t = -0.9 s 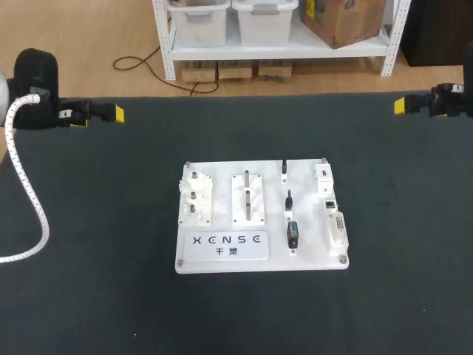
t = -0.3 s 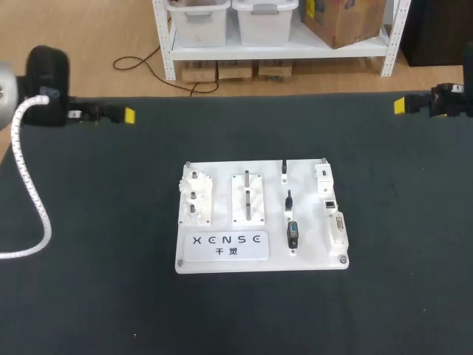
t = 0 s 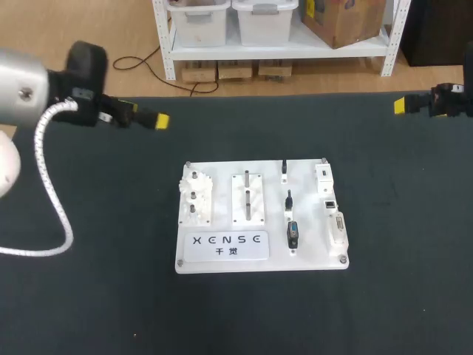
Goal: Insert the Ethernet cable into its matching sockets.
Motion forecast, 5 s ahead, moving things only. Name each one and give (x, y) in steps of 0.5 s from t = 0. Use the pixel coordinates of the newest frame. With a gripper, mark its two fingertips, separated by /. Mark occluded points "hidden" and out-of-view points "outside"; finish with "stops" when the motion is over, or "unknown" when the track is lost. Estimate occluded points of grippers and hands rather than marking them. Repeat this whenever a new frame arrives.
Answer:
robot's left gripper: (133, 111)/(163, 122) (183, 135)/(198, 164) (199, 155)/(200, 193) (200, 173)/(206, 213) (207, 175)/(209, 214) stops
robot's right gripper: (398, 109)/(430, 112) (398, 109)/(430, 112) (398, 109)/(430, 112) (398, 109)/(430, 112) (398, 109)/(430, 112) (368, 119)/(401, 119) (311, 161)/(351, 158) (280, 187)/(324, 180) (272, 198)/(317, 192) (274, 204)/(310, 199) (282, 203)/(304, 200)

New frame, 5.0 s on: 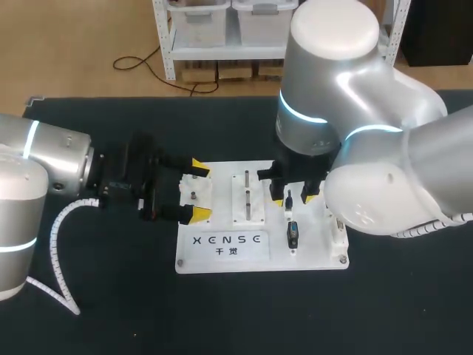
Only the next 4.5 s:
black Ethernet plug: (289, 201) (290, 201) (290, 195) (315, 189) (329, 190) (332, 193) (333, 195) stops
robot's right gripper: (282, 203)/(304, 200) (288, 202)/(294, 201) (288, 196)/(294, 195) (312, 190)/(318, 189) (327, 193)/(333, 192) (330, 194)/(337, 193) (330, 196)/(336, 195) stops

